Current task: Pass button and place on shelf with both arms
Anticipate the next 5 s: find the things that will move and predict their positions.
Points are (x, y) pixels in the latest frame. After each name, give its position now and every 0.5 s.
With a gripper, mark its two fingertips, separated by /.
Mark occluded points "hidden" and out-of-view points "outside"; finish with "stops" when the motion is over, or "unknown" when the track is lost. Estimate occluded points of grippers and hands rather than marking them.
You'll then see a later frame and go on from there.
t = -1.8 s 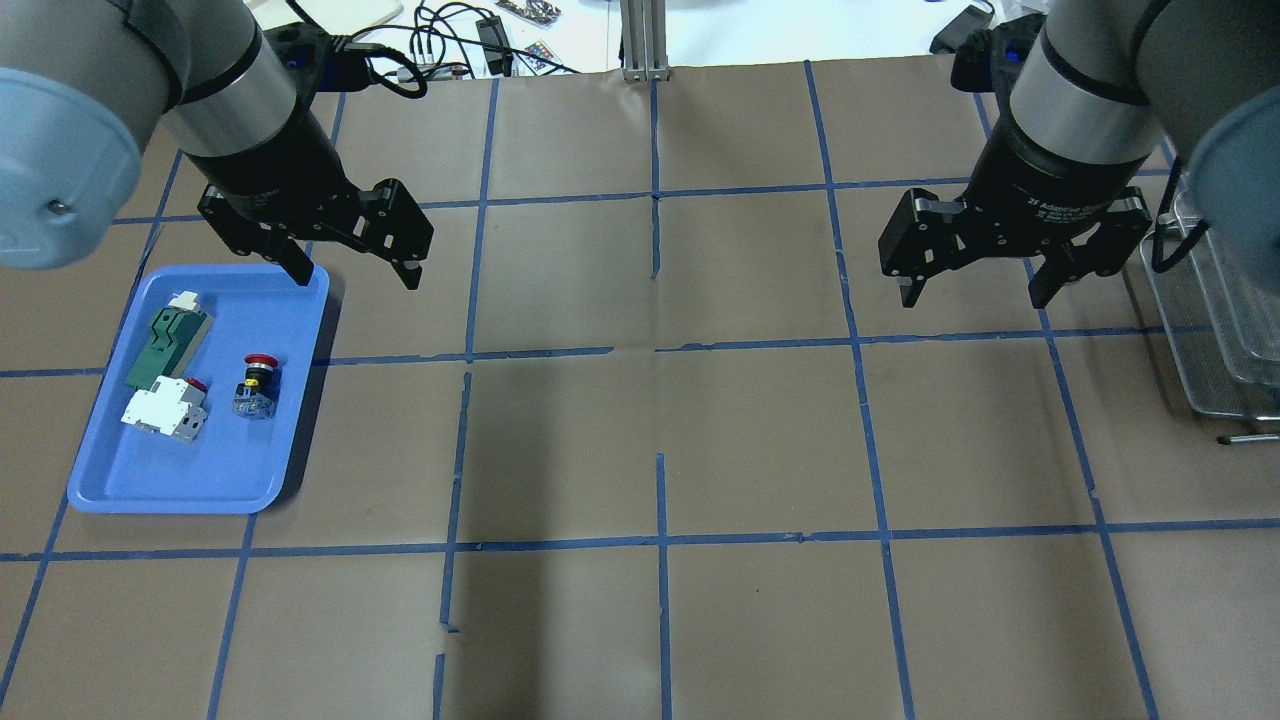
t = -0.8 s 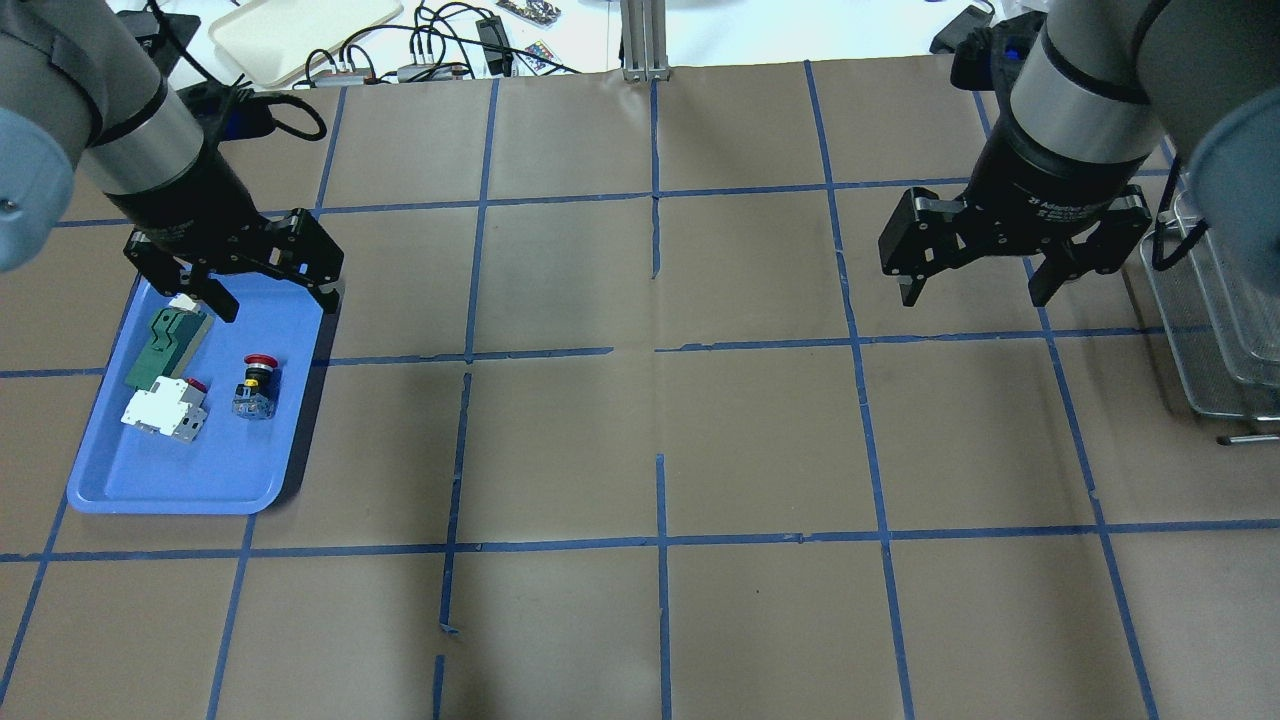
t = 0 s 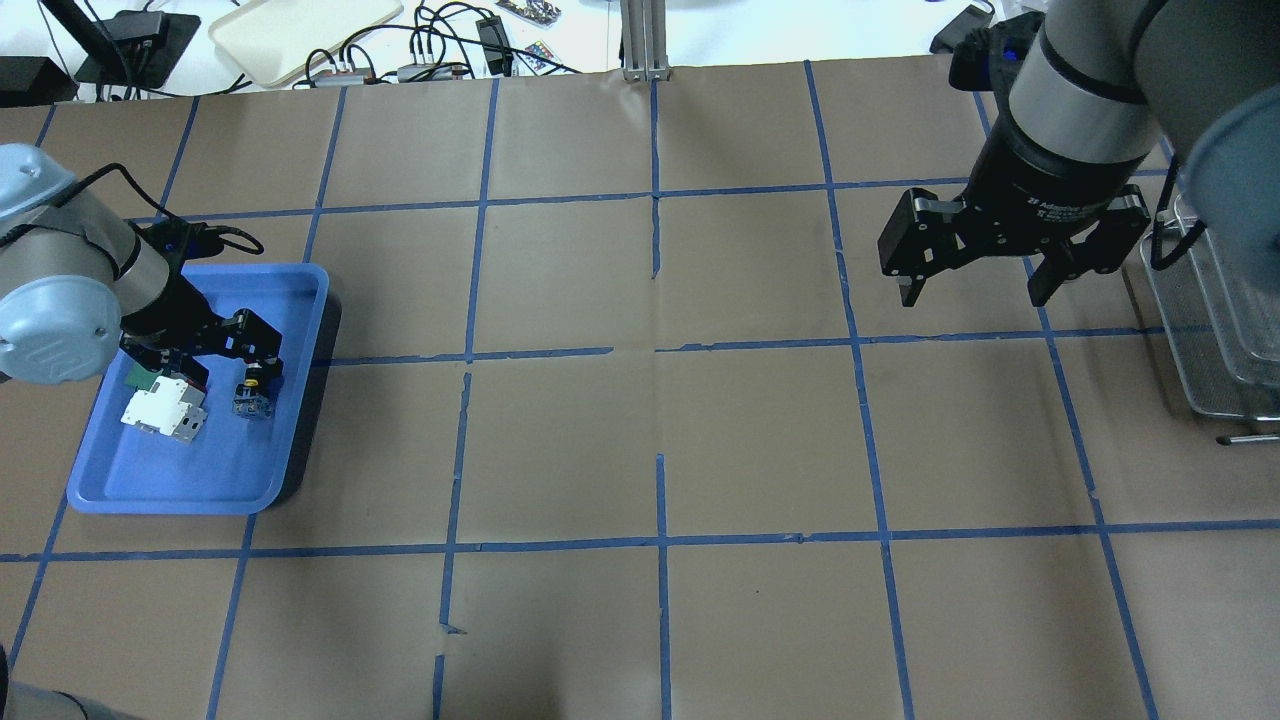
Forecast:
red-capped push button: (256, 386) (256, 386) (258, 383) (271, 344) (392, 300) (530, 264) (667, 248) (726, 207) (743, 191) (763, 190) (771, 192)
robot's left gripper: (207, 380)/(276, 371) (219, 403)/(283, 395) (242, 407)/(268, 403) (249, 365)/(269, 371) (363, 302)/(373, 320) (518, 268)/(520, 292) (647, 249)/(648, 277) (699, 212)/(702, 242) (713, 198)/(719, 228) (730, 200)/(737, 231) (738, 202)/(744, 233)
robot's right gripper: (912, 295)/(1031, 296) (907, 295)/(1026, 297) (921, 271)/(1034, 286) (850, 220)/(939, 269) (791, 196)/(865, 266) (783, 156)/(834, 244) (771, 149)/(808, 242) (769, 150)/(801, 242) (770, 142)/(802, 236) (766, 136)/(795, 230) (761, 130)/(789, 224)

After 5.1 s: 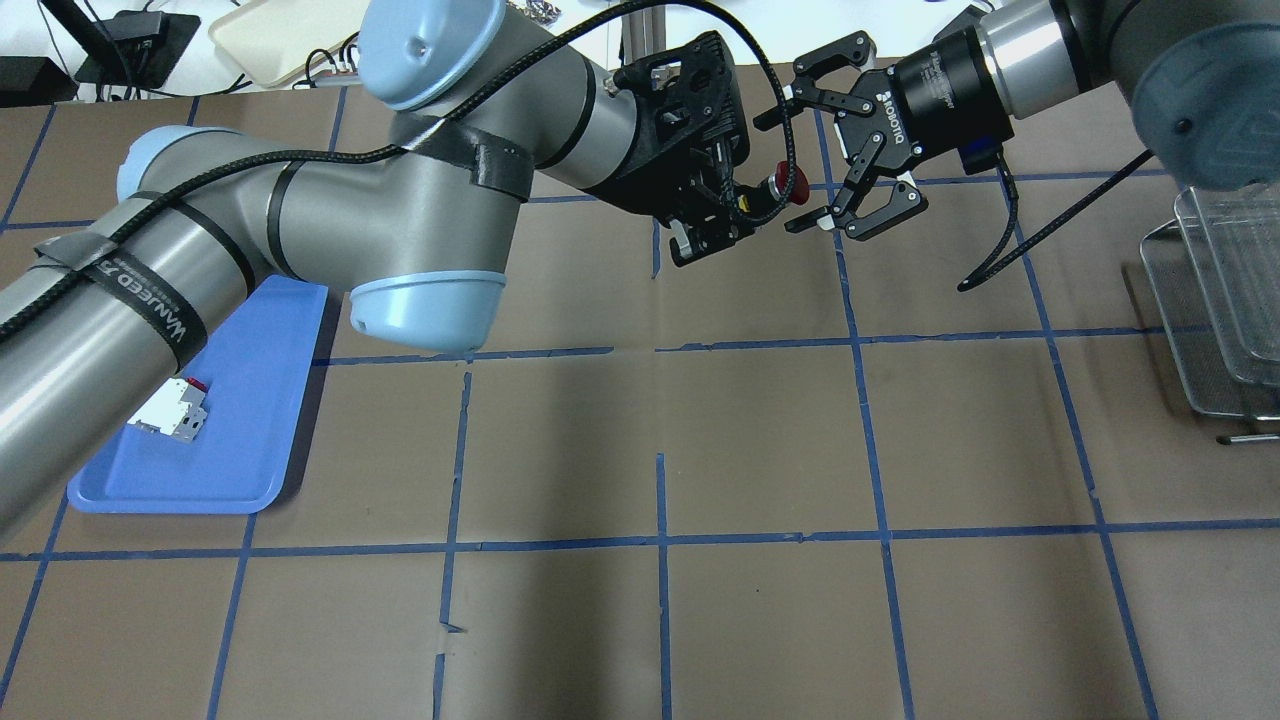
red-capped push button: (772, 192) (774, 192) (769, 195) (767, 196) (766, 196) (768, 188) (795, 175) (940, 168) (1120, 214) hidden hidden
robot's left gripper: (738, 202)/(744, 233) (739, 201)/(745, 232) (738, 207)/(744, 239) (735, 207)/(741, 238) (735, 204)/(742, 237) (727, 187)/(744, 248) (662, 171)/(689, 251) (510, 208)/(543, 277) (415, 244)/(461, 301) (332, 281)/(406, 321) (305, 298)/(402, 302)
robot's right gripper: (762, 130)/(789, 225) (763, 140)/(789, 226) (761, 155)/(780, 221) (759, 176)/(772, 219) (759, 177)/(771, 217) (760, 178)/(771, 216) (795, 153)/(804, 192) (932, 160)/(948, 195) (1135, 206)/(1172, 226) outside outside

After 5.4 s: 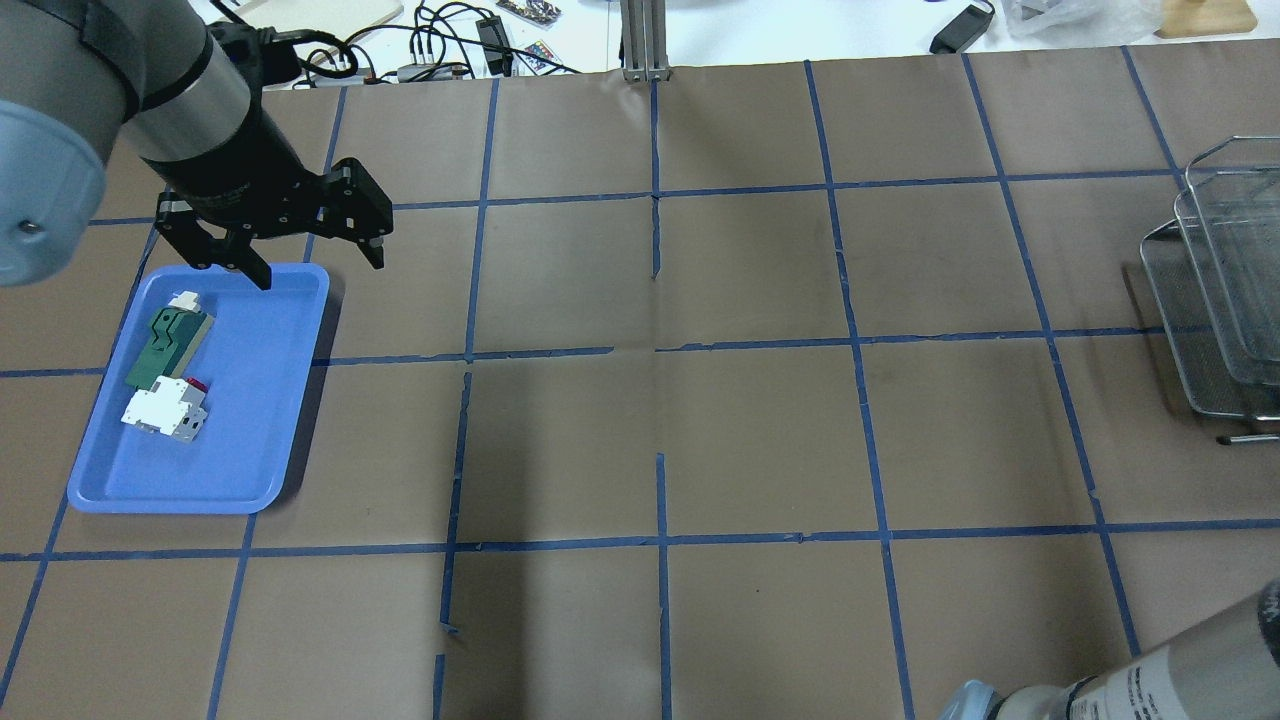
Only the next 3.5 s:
robot's left gripper: (274, 281)/(376, 261) (259, 269)/(361, 247) stops
robot's right gripper: outside outside outside (1228, 176)/outside (987, 246)/(1103, 249) (887, 288)/(1003, 294) (919, 287)/(1038, 295) (935, 283)/(1057, 292)

